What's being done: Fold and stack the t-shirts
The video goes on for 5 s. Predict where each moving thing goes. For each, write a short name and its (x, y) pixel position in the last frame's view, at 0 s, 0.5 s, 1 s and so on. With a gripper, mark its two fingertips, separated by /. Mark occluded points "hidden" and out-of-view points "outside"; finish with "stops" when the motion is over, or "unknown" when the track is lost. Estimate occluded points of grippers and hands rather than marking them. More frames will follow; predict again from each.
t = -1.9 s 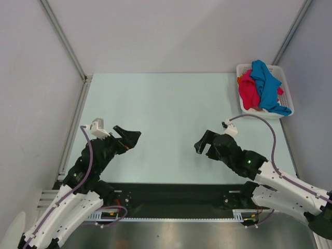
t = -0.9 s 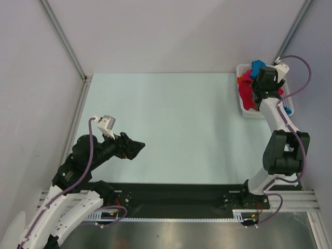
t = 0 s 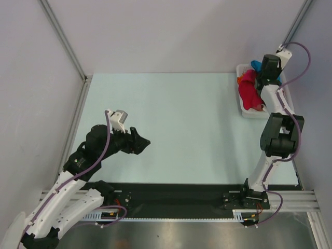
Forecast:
blue t-shirt: (268, 78) (266, 19) (167, 153) (166, 153) (170, 136) (175, 119) (176, 111) (168, 134) (167, 148) (170, 153) (170, 134)
robot's left gripper: (138, 138)/(150, 141) (135, 133)/(146, 136) (118, 131)/(133, 132) (145, 148)/(159, 148) (161, 139)/(171, 140) (163, 132)/(163, 132) (126, 88)/(126, 88) (114, 128)/(114, 128) (70, 114)/(70, 114) (112, 101)/(112, 101) (99, 92)/(111, 89)
robot's right gripper: (273, 74)/(273, 74) (270, 8)/(270, 8) (189, 140)/(201, 140) (192, 149)/(197, 149) (187, 143)/(193, 144) (189, 133)/(189, 133) (206, 91)/(206, 91) (213, 142)/(213, 142) (250, 120)/(250, 120) (219, 90)/(219, 90) (217, 80)/(225, 82)

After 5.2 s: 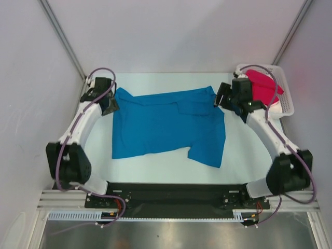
blue t-shirt: (170, 126) (170, 126) (170, 126) (170, 126) (170, 126) (170, 126) (169, 118) (170, 112) (174, 125) (176, 143) (177, 136)
robot's left gripper: (100, 115)/(112, 110) (109, 160)/(114, 156) (110, 161)/(115, 155) (114, 154)/(114, 154) (114, 151)/(114, 151) (114, 151)/(114, 151) (111, 142)/(111, 142) (79, 78)/(79, 78) (28, 72)/(28, 72) (31, 75)/(31, 75) (28, 88)/(28, 88)
robot's right gripper: (214, 101)/(225, 104) (208, 151)/(217, 154) (210, 153)/(219, 157) (218, 154)/(225, 158) (217, 161)/(222, 165) (219, 164)/(220, 165) (221, 145)/(221, 145) (255, 65)/(255, 65) outside (331, 66)/(331, 66) outside

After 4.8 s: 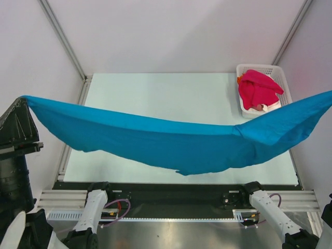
blue t-shirt: (179, 143) (174, 127) (167, 130) (167, 126) (167, 129) stops
robot's left gripper: (20, 93)/(20, 93) (72, 79)/(72, 79) (103, 94)/(103, 94) (109, 93)/(109, 93) (109, 108)/(109, 108) (108, 113)/(108, 113) (107, 117)/(107, 117) (106, 112)/(109, 109) (113, 110)/(116, 108) (113, 111)/(115, 109) (108, 110)/(113, 106)
robot's right gripper: outside (258, 31)/(258, 31) (213, 63)/(213, 63) (210, 71)/(210, 71) (215, 82)/(215, 82) (215, 98)/(215, 98) (219, 114)/(219, 114) (214, 94)/(223, 97) (207, 95)/(215, 98) (214, 97)/(214, 97) (217, 97)/(227, 101)

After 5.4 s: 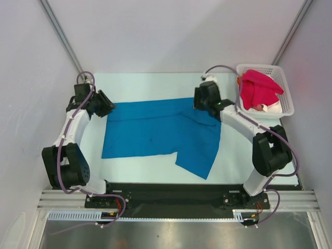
robot's left gripper: (112, 111)/(116, 107) (115, 118)/(118, 115) (114, 117)/(118, 114) (115, 117)/(118, 114) (115, 116)/(119, 113) (115, 116)/(119, 113) (115, 116)/(118, 113) (114, 117)/(118, 113) (117, 106)/(120, 103) (117, 113)/(119, 110) (116, 113)/(119, 110)
robot's right gripper: (195, 104)/(203, 104) (194, 124)/(202, 126) (193, 115)/(200, 117) (192, 107)/(197, 109) (191, 109)/(191, 109) (196, 109)/(196, 109) (190, 122)/(190, 122) (189, 118)/(198, 127) (209, 99)/(218, 101) (210, 96)/(215, 97) (210, 96)/(215, 98)

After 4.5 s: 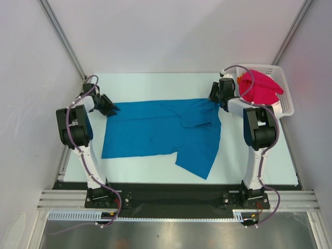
robot's left gripper: (117, 113)/(119, 110) (116, 113)/(119, 110) (116, 113)/(119, 109) (117, 108)/(122, 104) (160, 124)/(165, 122) (179, 128)/(184, 126) (182, 125)/(186, 123) (185, 123)/(185, 123) (185, 123)/(185, 123) (183, 124)/(183, 124) (181, 125)/(181, 125)
robot's right gripper: (210, 96)/(215, 97) (210, 96)/(215, 98) (218, 97)/(219, 97) (215, 96)/(228, 99) (213, 121)/(219, 123) (210, 122)/(215, 125) (209, 120)/(214, 123) (208, 122)/(214, 125) (210, 125)/(212, 126) (212, 125)/(212, 125) (211, 130)/(211, 130)

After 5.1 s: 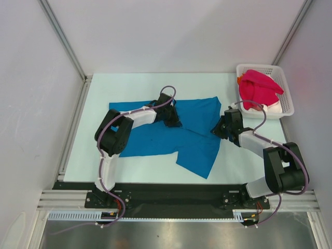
robot's left gripper: (180, 125)/(181, 125) (149, 112)/(156, 109) (113, 111)/(118, 106) (108, 107)/(113, 103) (110, 104)/(112, 103) (110, 99)/(110, 99) (98, 108)/(103, 103) (101, 148)/(103, 146) (101, 152)/(105, 147) (100, 149)/(103, 145) (101, 146)/(103, 144)
robot's right gripper: (212, 131)/(213, 132) (211, 107)/(223, 110) (211, 100)/(222, 102) (210, 99)/(221, 101) (212, 99)/(219, 101) (217, 98)/(217, 98) (214, 92)/(225, 96) (191, 118)/(206, 119) (193, 131)/(208, 132) (194, 135)/(209, 135) (200, 140)/(215, 142)

